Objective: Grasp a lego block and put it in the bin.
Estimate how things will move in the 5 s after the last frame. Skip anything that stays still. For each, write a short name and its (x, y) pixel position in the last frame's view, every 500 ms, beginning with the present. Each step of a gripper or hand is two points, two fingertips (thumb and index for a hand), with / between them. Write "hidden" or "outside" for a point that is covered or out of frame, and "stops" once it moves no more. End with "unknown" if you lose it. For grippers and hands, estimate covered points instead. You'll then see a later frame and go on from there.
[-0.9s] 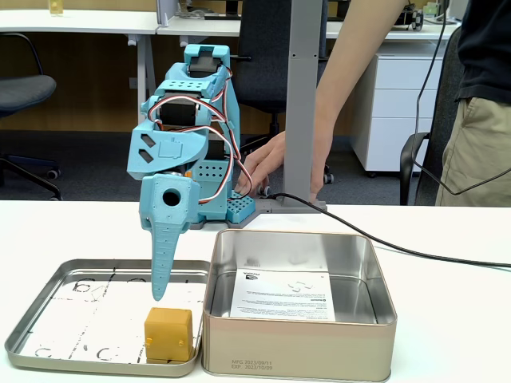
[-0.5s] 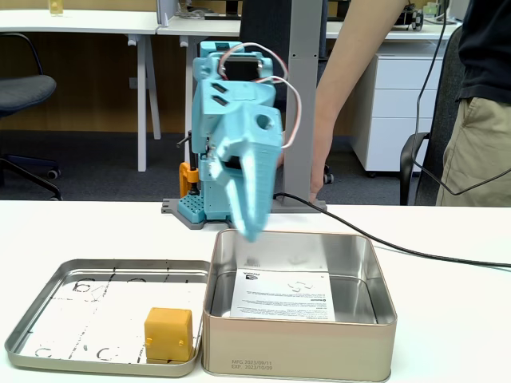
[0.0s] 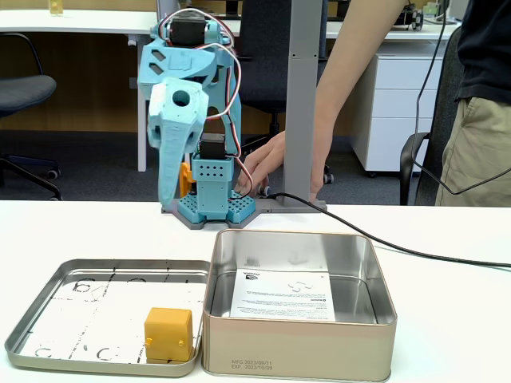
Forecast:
yellow lego block: (168, 334) (168, 334) (168, 334) (168, 334) (168, 334) (168, 334) (168, 334) (168, 334) (168, 334) (197, 305) (232, 269)
gripper: (162, 200)/(162, 201) (190, 230)/(192, 232) (173, 267)/(181, 267) (155, 312)/(160, 303) (132, 337)/(141, 325) (135, 361)/(143, 345) (137, 365)/(145, 349) (144, 366)/(149, 350) (148, 370)/(152, 352) (150, 368)/(152, 363) (133, 311)/(136, 309)

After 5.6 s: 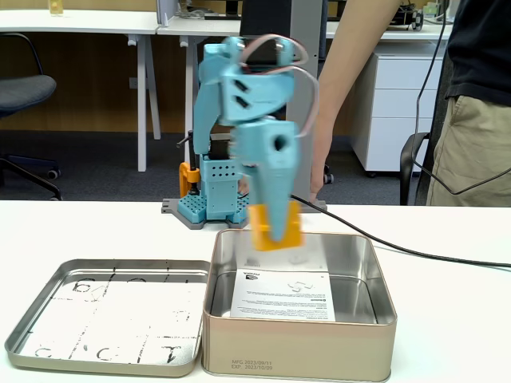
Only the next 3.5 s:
yellow lego block: (275, 226) (254, 284) (249, 300) (252, 297) stops
human hand: (312, 200)/(241, 194) (312, 200)/(241, 194) (312, 200)/(241, 194) (312, 200)/(241, 194) (312, 200)/(241, 194) (312, 200)/(241, 194) (355, 188)/(326, 183) (397, 176)/(410, 172)
gripper: (275, 250)/(271, 251) (262, 316)/(258, 313) (247, 338)/(243, 334) (253, 331)/(249, 326) (249, 282)/(242, 282) (142, 324)/(143, 324) (170, 350)/(170, 350) (177, 348)/(177, 348)

